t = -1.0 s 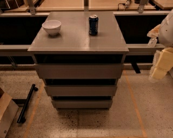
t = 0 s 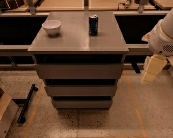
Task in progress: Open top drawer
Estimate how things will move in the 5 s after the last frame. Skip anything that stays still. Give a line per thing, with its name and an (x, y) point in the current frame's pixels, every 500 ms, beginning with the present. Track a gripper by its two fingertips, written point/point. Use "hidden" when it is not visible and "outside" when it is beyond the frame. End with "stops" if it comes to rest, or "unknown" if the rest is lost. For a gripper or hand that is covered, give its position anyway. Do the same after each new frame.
robot gripper with yellow fingers: (145, 83)/(142, 79) (132, 85)/(130, 81) (130, 86)/(128, 82) (119, 86)/(118, 81) (112, 85)/(111, 80) (106, 84)/(106, 79) (101, 83)/(101, 78) (98, 82)/(98, 77) (94, 81)/(95, 75) (93, 78)/(94, 74) (94, 73)/(95, 70)

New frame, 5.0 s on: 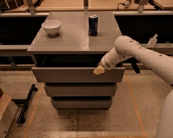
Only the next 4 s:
gray top drawer: (79, 69) (78, 70) (78, 70) (79, 70) (79, 70) (78, 72) (78, 74) (78, 77) (78, 82)
robot gripper with yellow fingers: (94, 73)/(95, 70) (94, 75)/(95, 71) (93, 77)/(94, 73) (92, 79)/(93, 74) (91, 82)/(92, 75) (94, 86)/(95, 79) (96, 91)/(97, 83) (99, 96)/(103, 90) (100, 100)/(114, 96)

